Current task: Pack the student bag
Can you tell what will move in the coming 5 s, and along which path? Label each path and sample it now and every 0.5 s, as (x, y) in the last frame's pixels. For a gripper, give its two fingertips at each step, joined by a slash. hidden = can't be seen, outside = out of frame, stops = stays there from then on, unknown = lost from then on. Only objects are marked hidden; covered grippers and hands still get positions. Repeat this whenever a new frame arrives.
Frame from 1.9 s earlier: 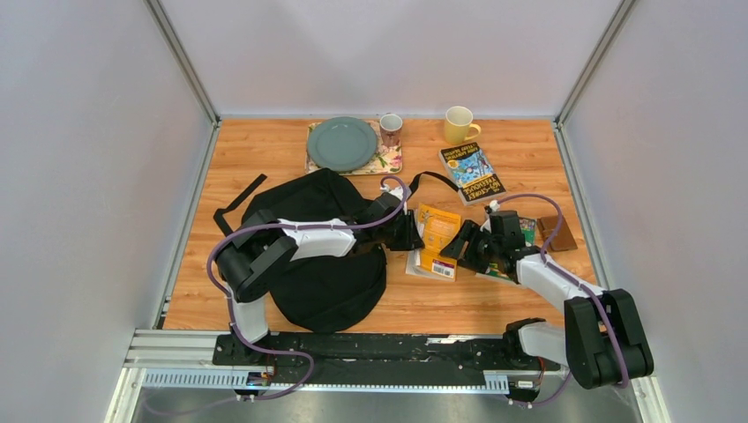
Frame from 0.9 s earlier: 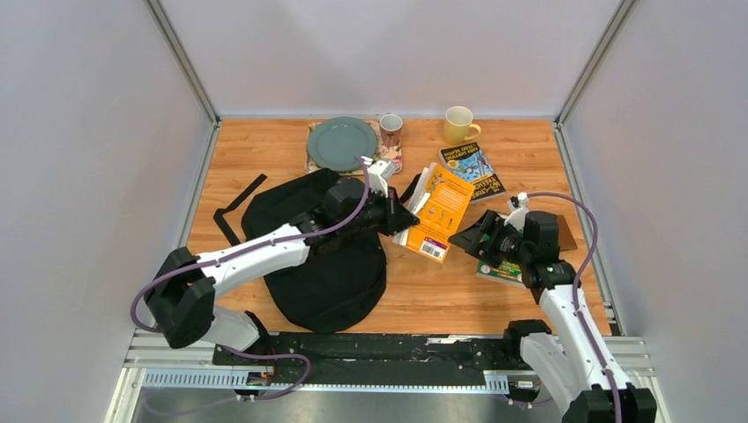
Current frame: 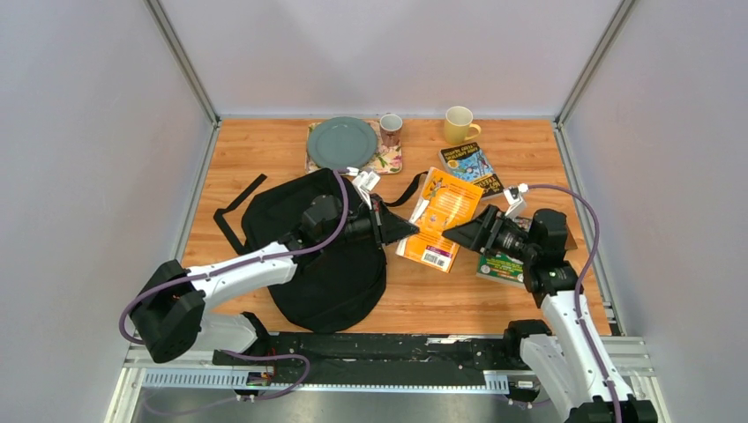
orange book: (439, 219) (437, 217) (435, 221) (427, 228) (408, 221) (380, 214) (371, 209) (369, 210) (398, 217) (429, 224) (443, 227)
robot's left gripper: (418, 227)/(418, 227) (413, 223)/(420, 228) (407, 212)/(418, 221) (414, 210)/(417, 219) (411, 217)/(411, 218) (368, 212)/(369, 212) (365, 206)/(366, 206) (366, 211)/(366, 211) (346, 227)/(363, 231) (360, 266)/(377, 279) (363, 271)/(374, 280)
robot's right gripper: (443, 232)/(454, 236) (439, 231)/(439, 231) (438, 235)/(438, 235) (435, 243)/(434, 241) (427, 226)/(431, 224) (419, 246)/(432, 248) (402, 233)/(408, 240) (388, 231)/(389, 232) (429, 234)/(430, 235) (447, 251)/(449, 252) (449, 250)/(451, 251)

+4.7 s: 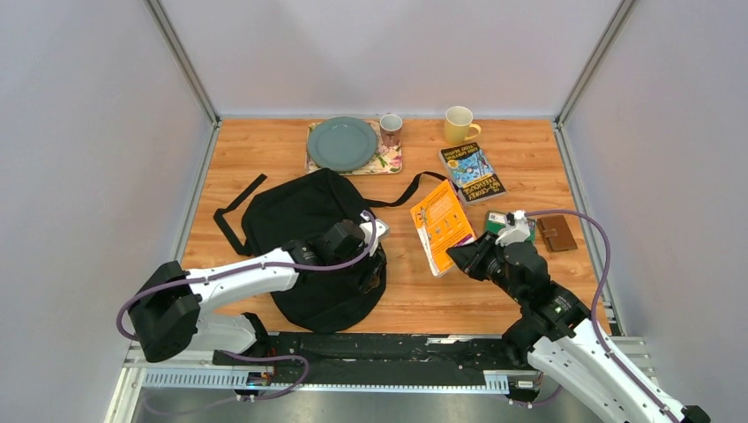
orange book: (443, 227) (443, 227) (442, 228) (439, 229) (438, 236) (438, 240) (424, 257) (396, 266) (361, 258) hidden hidden
black backpack: (317, 250) (317, 250) (317, 250) (315, 251) (332, 246) (344, 243) (341, 245) stops
robot's left gripper: (363, 270)/(377, 282) (364, 273)/(373, 280) (364, 280)/(370, 285) (359, 289)/(365, 295) (370, 261)/(370, 261) (377, 218)/(377, 218) (375, 221)/(375, 221) (382, 218)/(382, 218) (388, 214)/(388, 214) stops
robot's right gripper: (449, 251)/(451, 252) (449, 250)/(451, 251) (448, 251)/(450, 252) (446, 252)/(449, 253) (444, 257)/(447, 257) (444, 264)/(447, 265) (441, 278)/(442, 279) (417, 284)/(418, 285) (376, 270)/(378, 270) (355, 250)/(356, 251) (341, 233)/(342, 235)

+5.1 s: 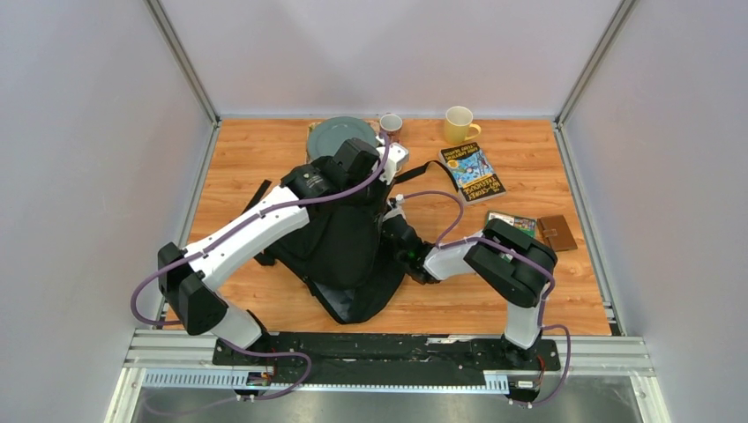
green book with coins on cover: (506, 249) (506, 249) (506, 249) (506, 249) (506, 249) (506, 249) (506, 249) (506, 249) (504, 248) (497, 243) (491, 243)
robot's left gripper: (386, 210)/(386, 210) (374, 209)/(374, 209) (375, 211)/(375, 211) (372, 219)/(372, 219) (374, 238)/(374, 238) (348, 238)/(365, 246) (362, 289)/(379, 304) (449, 236)/(466, 254) (457, 239)/(474, 250) (458, 247)/(477, 255) (466, 237)/(484, 239)
robot's right gripper: (340, 233)/(343, 235) (352, 239)/(364, 247) (348, 238)/(350, 239) (381, 227)/(394, 233) (418, 230)/(434, 237) (420, 248)/(437, 253) (448, 245)/(470, 254) (528, 227)/(549, 253) (520, 241)/(540, 265) (501, 241)/(518, 262) (493, 250)/(502, 262)

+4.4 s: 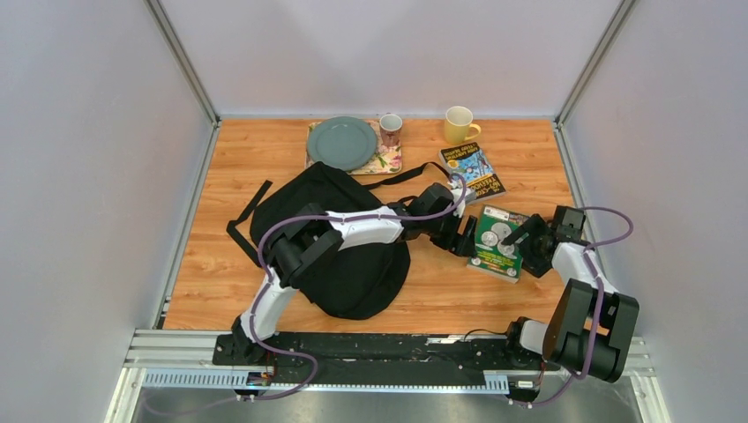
green book with coins on cover: (498, 243) (492, 243) (488, 239) (486, 230) (463, 214) (438, 219) (406, 229) (373, 216) (385, 212) (391, 215) (432, 218)
robot's left gripper: (458, 247)/(476, 256) (467, 237)/(485, 239) (464, 238)/(477, 241) (449, 235)/(468, 242) (404, 212)/(422, 218) (418, 207)/(430, 211) (400, 218)/(404, 220) (367, 207)/(372, 208) (378, 203)/(380, 203) (388, 207)/(389, 206) (384, 214)/(390, 214)
robot's right gripper: (503, 241)/(521, 262) (494, 248)/(505, 261) (492, 254)/(495, 258) (496, 244)/(499, 248) (475, 225)/(477, 228) (450, 233)/(451, 234) (454, 224)/(466, 230) (426, 252)/(439, 257) (399, 250)/(407, 260) (398, 232)/(402, 240) (423, 237)/(425, 239)

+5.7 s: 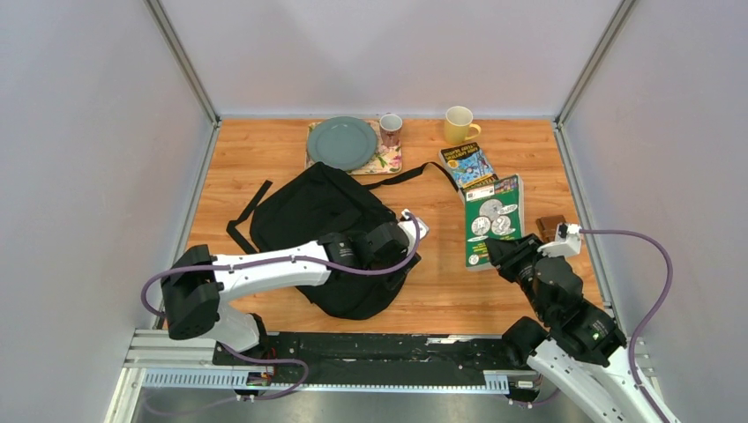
green book with coins on cover: (493, 222) (487, 229) (445, 245) (411, 261) (386, 265) (364, 258) (344, 248) hidden hidden hidden hidden
robot's left gripper: (384, 255)/(400, 272) (380, 252)/(380, 252) (355, 228)/(355, 228) (358, 222)/(358, 222) (364, 217)/(364, 217) (368, 214)/(368, 214) (369, 212)/(369, 212) (368, 211)/(368, 211) (365, 212)/(365, 212) stops
robot's right gripper: (488, 241)/(493, 244) (485, 245)/(490, 249) (450, 260)/(455, 262) (419, 274)/(422, 276) (398, 282)/(401, 285) (371, 265)/(374, 269) (347, 258)/(352, 262) (337, 244)/(341, 247) (334, 238)/(344, 245) (352, 254)/(362, 259) (341, 237)/(345, 240)

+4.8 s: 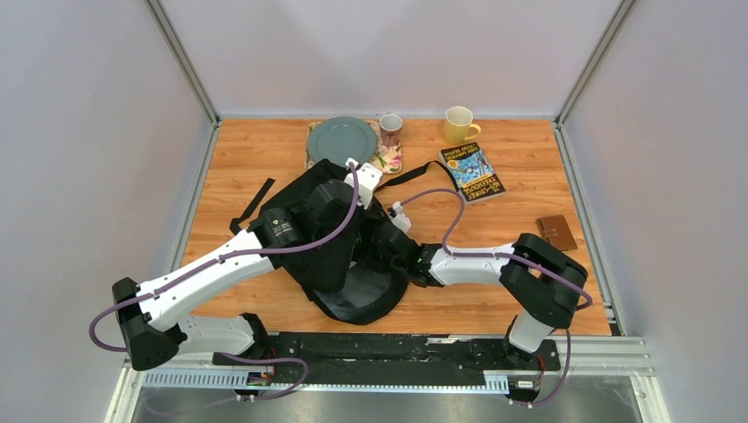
black backpack: (333, 241) (337, 241) (347, 245) (352, 247) (352, 247) (352, 247) (352, 247) (355, 245) (360, 245) (362, 250) (365, 254)
robot's left gripper: (362, 216)/(362, 216) (359, 214)/(359, 214) (364, 220)/(364, 220) (374, 226)/(374, 226) (376, 227)/(376, 227) (376, 226)/(376, 226) (377, 227)/(377, 227) (378, 228)/(378, 228) (377, 229)/(377, 229) (376, 233)/(376, 233) (370, 233)/(370, 233)
robot's right gripper: (351, 254)/(355, 256) (344, 239)/(356, 244) (389, 222)/(406, 227) (436, 221)/(453, 227) (402, 241)/(409, 244) (397, 230)/(410, 234) (400, 222)/(411, 224) (409, 220)/(409, 220) (415, 214)/(415, 214) (419, 230)/(419, 230) (429, 233)/(429, 233)

